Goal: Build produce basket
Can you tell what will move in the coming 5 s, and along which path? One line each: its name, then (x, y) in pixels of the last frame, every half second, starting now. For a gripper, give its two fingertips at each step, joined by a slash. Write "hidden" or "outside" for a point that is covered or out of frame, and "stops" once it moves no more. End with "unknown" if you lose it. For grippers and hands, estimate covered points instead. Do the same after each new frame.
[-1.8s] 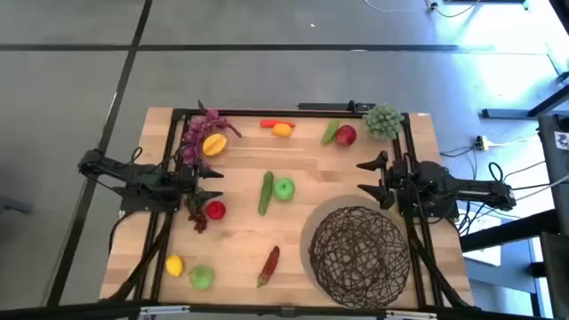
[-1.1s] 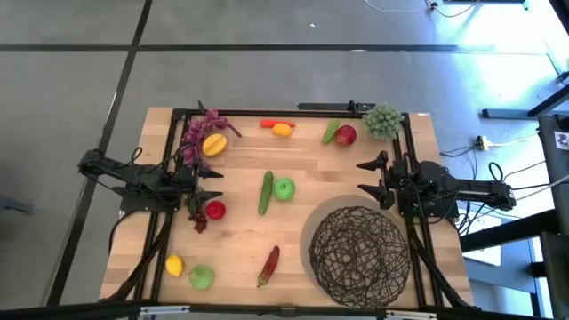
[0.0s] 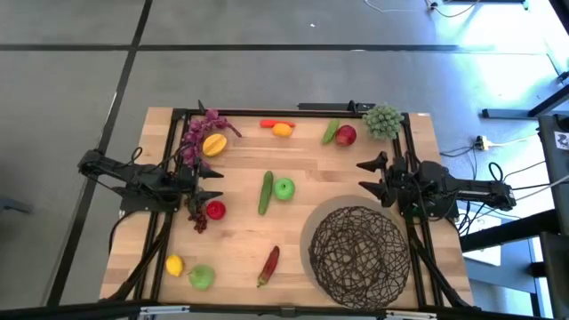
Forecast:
robot's left gripper: (224, 177)/(223, 193) (224, 177)/(223, 193) (224, 174)/(223, 191) (220, 166)/(221, 183) (222, 161)/(225, 178) (224, 165)/(228, 181) stops
robot's right gripper: (359, 182)/(357, 165) (362, 165)/(366, 148) (349, 151)/(358, 136) (330, 163)/(334, 146) (321, 170)/(325, 155) (315, 167)/(321, 147) (296, 185)/(297, 166) (285, 195)/(285, 177) (283, 194)/(284, 180) stops

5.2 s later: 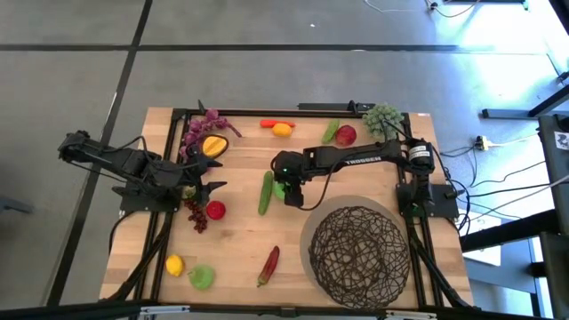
green apple: (284, 188) (284, 190) (284, 191) (284, 191) (285, 187) (285, 173) (308, 173) (341, 187) (354, 217) (352, 231) (352, 235)
robot's left gripper: (224, 166)/(228, 183) (225, 167)/(228, 184) (225, 167)/(228, 184) (225, 167)/(228, 184) (226, 167)/(228, 184) (231, 171)/(231, 189) (245, 170)/(244, 188) (249, 166)/(249, 185) (264, 163)/(265, 182) (265, 154)/(266, 173) (265, 154)/(266, 173)
robot's right gripper: (283, 190)/(284, 181) (283, 192)/(283, 184) (283, 191)/(283, 185) (284, 188)/(284, 188) (286, 182)/(286, 182) (285, 167)/(285, 167) (306, 170)/(306, 170) (351, 183)/(351, 183) (356, 216)/(356, 216) (354, 230)/(354, 230) (353, 230)/(353, 230)

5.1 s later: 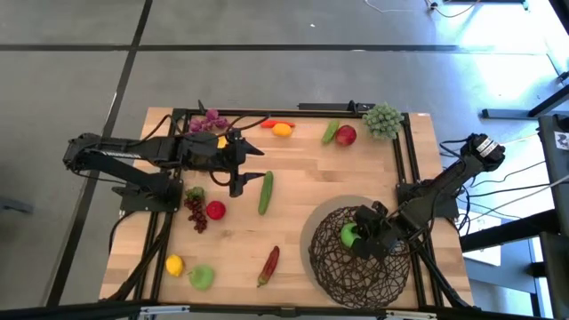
robot's left gripper: (265, 154)/(266, 173) (265, 154)/(266, 173) (265, 155)/(266, 174) (264, 159)/(266, 177) (264, 159)/(266, 177) (256, 161)/(261, 176) (241, 171)/(251, 181) (226, 192)/(237, 199) (221, 201)/(231, 211) (233, 219)/(243, 229) (259, 247)/(269, 255)
robot's right gripper: (353, 231)/(354, 230) (352, 235)/(353, 231) (354, 236)/(356, 232) (356, 216)/(358, 212) (358, 191)/(360, 187) (361, 169)/(364, 165) (366, 157)/(369, 153) (370, 155)/(372, 151) (370, 155)/(372, 151) (368, 160)/(371, 155) (368, 160)/(371, 156)

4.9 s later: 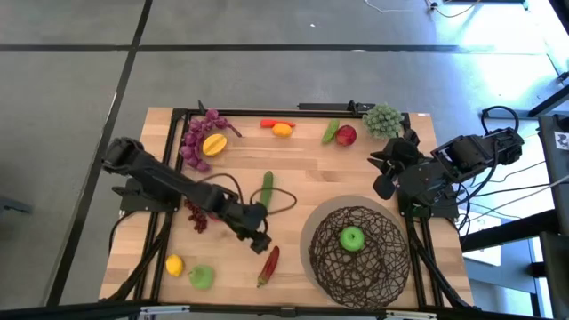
red chili pepper: (269, 266) (269, 266) (269, 266) (272, 268) (272, 269) (272, 268) (269, 265) (264, 253) (264, 221) (282, 211) (297, 204)
robot's left gripper: (260, 242)/(269, 251) (259, 257)/(269, 266) (268, 259)/(277, 269) (272, 260)/(281, 269) (272, 257)/(279, 265) (273, 257)/(278, 263) (272, 257)/(276, 262) (273, 247)/(276, 252) (275, 215)/(277, 222) (295, 203)/(296, 211) (310, 201)/(311, 209)
robot's right gripper: (368, 160)/(371, 155) (368, 160)/(370, 156) (368, 159)/(371, 154) (368, 157)/(371, 153) (368, 157)/(370, 153) (368, 157)/(370, 153) (368, 157)/(370, 153) (368, 157)/(370, 153) (368, 158)/(370, 153) (367, 172)/(369, 167) (362, 193)/(362, 187)

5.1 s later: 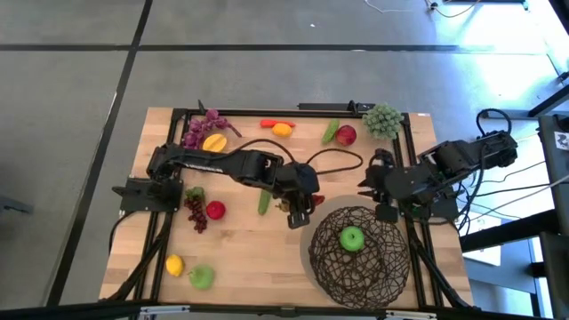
red chili pepper: (300, 203) (300, 203) (300, 200) (300, 200) (300, 201) (301, 202) (303, 203) (314, 205) (338, 218) (348, 220) (338, 230)
robot's left gripper: (310, 198)/(312, 206) (311, 198)/(312, 206) (311, 196)/(313, 204) (311, 197)/(312, 205) (311, 197)/(312, 205) (310, 194)/(313, 204) (308, 190)/(310, 200) (292, 176)/(295, 187) (284, 172)/(287, 184) stops
robot's right gripper: (358, 195)/(358, 188) (334, 203)/(331, 191) (322, 205)/(318, 194) (316, 201)/(314, 195) (315, 201)/(314, 197) (315, 201)/(314, 197) (316, 202)/(315, 198) (336, 204)/(335, 200) (358, 225)/(359, 221) (360, 234)/(361, 231) (345, 244)/(346, 241)

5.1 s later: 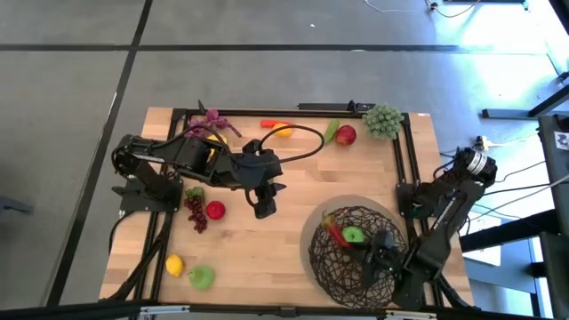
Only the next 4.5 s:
green apple: (352, 238) (349, 237) (342, 233) (339, 230) stops
red chili pepper: (335, 232) (328, 238) (324, 242) (323, 245) (325, 250) (325, 251) (324, 251) (327, 255) (327, 261) (325, 266)
dark woven wire basket: (359, 258) (356, 256) (353, 254) (351, 253) stops
robot's left gripper: (284, 174)/(287, 186) (284, 174)/(286, 185) (283, 174)/(286, 185) (283, 174)/(286, 185) (283, 174)/(286, 185) (283, 174)/(286, 185) (283, 174)/(286, 185) (283, 174)/(286, 186) (282, 191)/(282, 203) (263, 192)/(265, 203)
robot's right gripper: (342, 248)/(343, 245) (334, 251)/(335, 249) (328, 255)/(329, 253) (327, 259)/(329, 255) (330, 263)/(332, 259) (330, 261)/(332, 258) (329, 263)/(332, 259) (331, 266)/(334, 260) (337, 267)/(338, 261) (341, 254)/(342, 245)

